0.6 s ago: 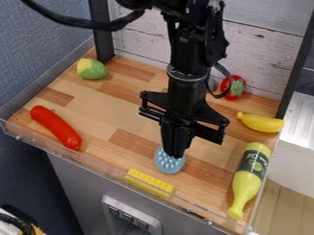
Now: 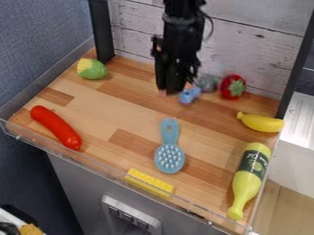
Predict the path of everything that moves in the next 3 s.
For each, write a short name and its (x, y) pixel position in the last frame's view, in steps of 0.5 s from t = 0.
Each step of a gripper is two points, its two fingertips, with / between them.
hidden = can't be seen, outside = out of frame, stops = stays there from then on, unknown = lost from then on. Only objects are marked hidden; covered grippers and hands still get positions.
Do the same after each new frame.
black robot gripper: (166, 92)/(171, 94) (140, 80)/(144, 80) (114, 68)/(117, 66) (108, 70)/(110, 67) (115, 81)/(117, 78) (113, 77)/(115, 74) (113, 74)/(115, 72)

